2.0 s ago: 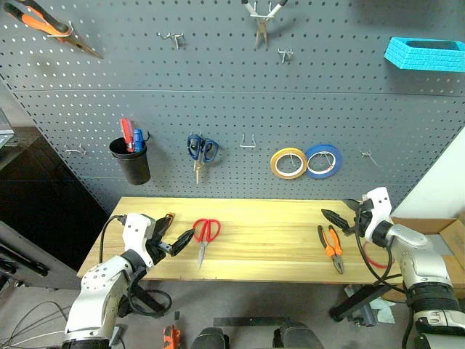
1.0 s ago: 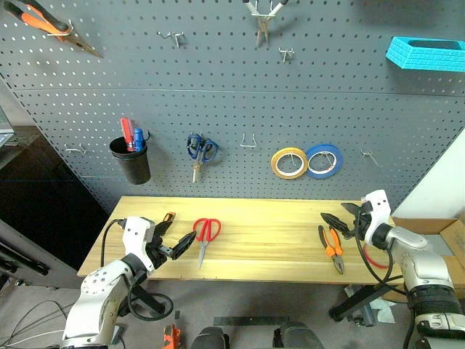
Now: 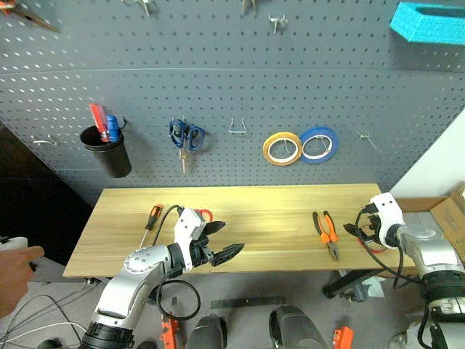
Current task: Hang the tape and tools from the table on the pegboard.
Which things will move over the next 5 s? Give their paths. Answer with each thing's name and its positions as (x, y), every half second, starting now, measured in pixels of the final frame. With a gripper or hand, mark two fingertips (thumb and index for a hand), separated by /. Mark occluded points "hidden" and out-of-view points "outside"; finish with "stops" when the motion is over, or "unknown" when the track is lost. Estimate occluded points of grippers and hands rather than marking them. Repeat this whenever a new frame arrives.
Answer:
red tape roll: (373, 239) (385, 230) (383, 224) (382, 221) (381, 220) (381, 220) (413, 170) (426, 136) (399, 129) (382, 127) (377, 124)
orange and black combination pliers: (327, 234) (335, 223) (335, 219) (334, 218) (333, 216) (333, 216) (331, 215) (330, 214) (330, 213) (328, 211) (326, 210)
red-handled scissors: (198, 230) (196, 215) (194, 212) (193, 212) (191, 212) (191, 212) (189, 213) stops
black and orange screwdriver: (148, 228) (145, 214) (142, 212) (142, 212) (139, 212) (139, 212) (137, 214) (136, 214) stops
white handheld controller: (9, 247) (27, 251) (22, 261) (26, 262) (31, 267) hidden hidden hidden hidden hidden hidden
left gripper: (227, 223)/(245, 244) (236, 227)/(256, 250) (238, 225)/(260, 249) (253, 206)/(275, 236) (258, 212)/(279, 244) (254, 198)/(275, 228) (258, 189)/(279, 219) (260, 183)/(282, 213) (261, 182)/(284, 212) (257, 183)/(279, 212) (244, 192)/(266, 220)
right gripper: (344, 227)/(365, 215) (359, 220)/(381, 212) (361, 222)/(382, 216) (353, 225)/(376, 217) (364, 223)/(381, 218) (366, 225)/(374, 221) (391, 174)/(399, 171) (401, 139)/(410, 138) (377, 132)/(387, 131) (358, 143)/(369, 140) (345, 173)/(359, 168)
human hand: (42, 251)/(1, 242) (64, 253)/(5, 236) (59, 264)/(1, 248) (62, 268)/(6, 248) (67, 273)/(12, 252) outside outside outside outside outside outside

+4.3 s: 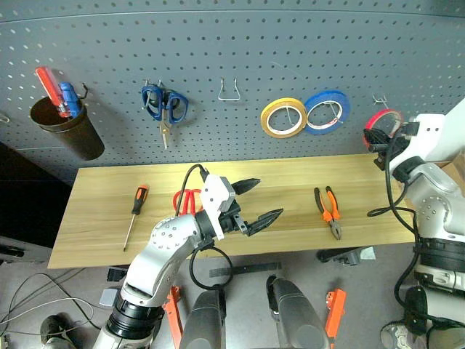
red tape roll: (384, 128) (379, 125) (374, 122) (374, 121) (387, 124) (383, 121) (383, 121) (380, 121) (375, 123) (372, 135) (374, 144)
orange and black combination pliers: (329, 212) (327, 210) (324, 209) (325, 209) (333, 212) (329, 210) (329, 210) (321, 204) (304, 198) (249, 162) (216, 96)
red-handled scissors: (188, 213) (187, 213) (186, 214) (187, 213) (193, 209) (190, 210) (190, 210) (191, 210) (192, 211) (196, 215) (199, 218)
black and orange screwdriver: (136, 214) (134, 216) (133, 217) (133, 216) (139, 210) (137, 211) (137, 211) (137, 211) (138, 212) (145, 216) (150, 218)
left gripper: (262, 180)/(284, 209) (249, 188)/(271, 217) (237, 197)/(258, 225) (226, 207)/(246, 235) (225, 218)/(245, 247) (225, 216)/(246, 244) (225, 214)/(247, 242) (221, 203)/(245, 229) (213, 192)/(238, 217) (189, 176)/(218, 197) (180, 157)/(213, 173)
right gripper: (363, 131)/(373, 129) (350, 161)/(363, 157) (337, 191)/(353, 184) (326, 213)/(346, 205) (323, 208)/(347, 200) (323, 212)/(344, 206) (317, 213)/(334, 208) (312, 209)/(326, 203) (298, 206)/(310, 198) (244, 177)/(258, 161) (209, 115)/(227, 97)

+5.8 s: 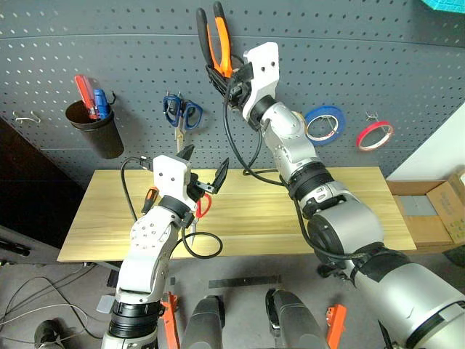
red tape roll: (375, 136) (382, 132) (386, 128) (387, 128) stops
orange and black combination pliers: (219, 51) (229, 36) (233, 42) (238, 50) (242, 62) (251, 78) (262, 84) stops
black and orange screwdriver: (145, 214) (142, 210) (143, 207) stops
left gripper: (194, 145)/(229, 158) (198, 145)/(233, 157) (197, 154)/(232, 166) (198, 155)/(234, 166) (198, 155)/(233, 167) (190, 159)/(226, 171) (169, 175)/(204, 187) (145, 204)/(181, 214) (159, 208)/(192, 215) (173, 212)/(202, 216) (184, 216)/(198, 217)
right gripper: (206, 67)/(230, 57) (213, 42)/(238, 35) (217, 49)/(243, 44) (223, 59)/(248, 53) (226, 68)/(256, 58) (242, 79)/(280, 65) (265, 118)/(302, 101) (251, 199)/(272, 176) (242, 208)/(261, 183) (233, 217)/(251, 190) (230, 219)/(248, 192)

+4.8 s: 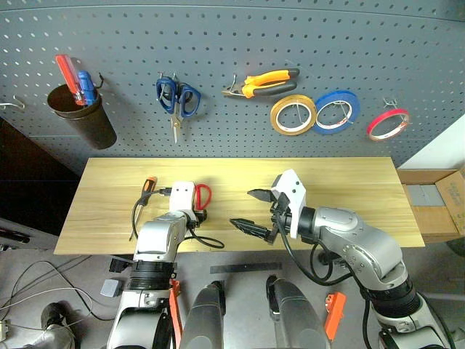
red tape roll: (388, 124) (389, 124) (390, 126) (387, 130) (368, 150) (355, 156) (352, 156) (351, 157) (349, 157) (352, 154) (371, 140)
orange and black combination pliers: (262, 84) (263, 84) (264, 85) (264, 89) (259, 117) (251, 129) (249, 130) (248, 131) (247, 131) (248, 126) (254, 106)
red-handled scissors: (195, 207) (191, 211) (184, 206) (176, 172) (164, 122) (185, 135) (182, 146) (182, 153) (182, 153) (179, 150) (175, 131)
left gripper: (182, 214)/(202, 216) (185, 219)/(193, 219) (178, 215)/(186, 216) (169, 186)/(180, 188) (159, 137)/(174, 140) (180, 148)/(191, 151) (178, 158)/(188, 161) (179, 164)/(187, 167) (173, 163)/(187, 166) (146, 163)/(174, 167) (133, 178)/(160, 183)
right gripper: (230, 220)/(247, 193) (231, 218)/(248, 191) (232, 212)/(248, 184) (235, 193)/(248, 164) (231, 150)/(248, 123) (231, 144)/(250, 118) (231, 147)/(250, 120) (231, 148)/(250, 121) (229, 151)/(248, 123) (227, 159)/(246, 132) (223, 188)/(240, 162)

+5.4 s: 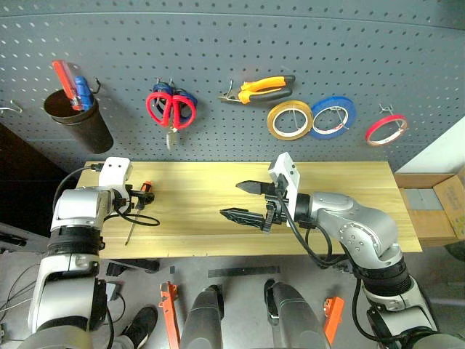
red tape roll: (386, 129) (390, 125) (392, 121) (392, 120) (392, 119) (394, 123) (386, 145) (372, 159) (365, 162) (361, 161) (358, 161)
orange and black combination pliers: (259, 89) (261, 81) (261, 77) (260, 75) (260, 74) (264, 78) (272, 101) (266, 123) (260, 131) (257, 130) (256, 130)
red-handled scissors: (171, 116) (170, 108) (169, 105) (167, 103) (166, 102) (169, 104) (188, 121) (196, 137) (194, 143) (189, 144) (188, 144)
black and orange screwdriver: (139, 209) (138, 204) (136, 202) (133, 206) (131, 211) (133, 212) (120, 148) (92, 71) (86, 52) (97, 79) (114, 113)
left gripper: (122, 190)/(149, 196) (124, 195)/(149, 199) (126, 193)/(148, 196) (127, 196)/(144, 199) (127, 201)/(140, 203) (131, 201)/(140, 203) (112, 139)/(127, 142) (81, 63)/(99, 66) (76, 43)/(93, 44) (89, 71)/(101, 72) (86, 89)/(113, 89)
right gripper: (219, 212)/(235, 185) (220, 211)/(237, 186) (220, 210)/(237, 186) (219, 207)/(236, 182) (219, 203)/(235, 177) (217, 194)/(231, 167) (203, 159)/(221, 129) (192, 129)/(216, 98) (191, 123)/(215, 90) (193, 128)/(219, 97) (196, 132)/(220, 101)

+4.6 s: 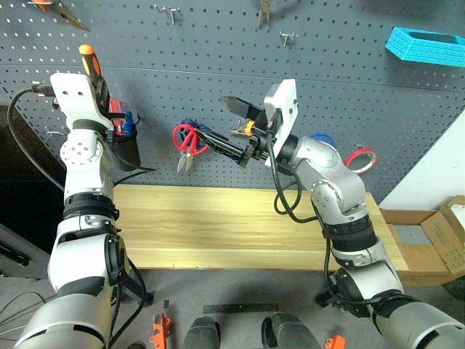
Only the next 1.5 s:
black and orange screwdriver: (100, 86) (117, 120) (126, 134) (127, 136)
left gripper: (92, 77)/(103, 79) (85, 92)/(116, 92) (78, 61)/(127, 72) (137, 148)/(175, 158)
right gripper: (194, 129)/(219, 98) (197, 133)/(220, 102) (212, 152)/(232, 122) (252, 160)/(274, 143)

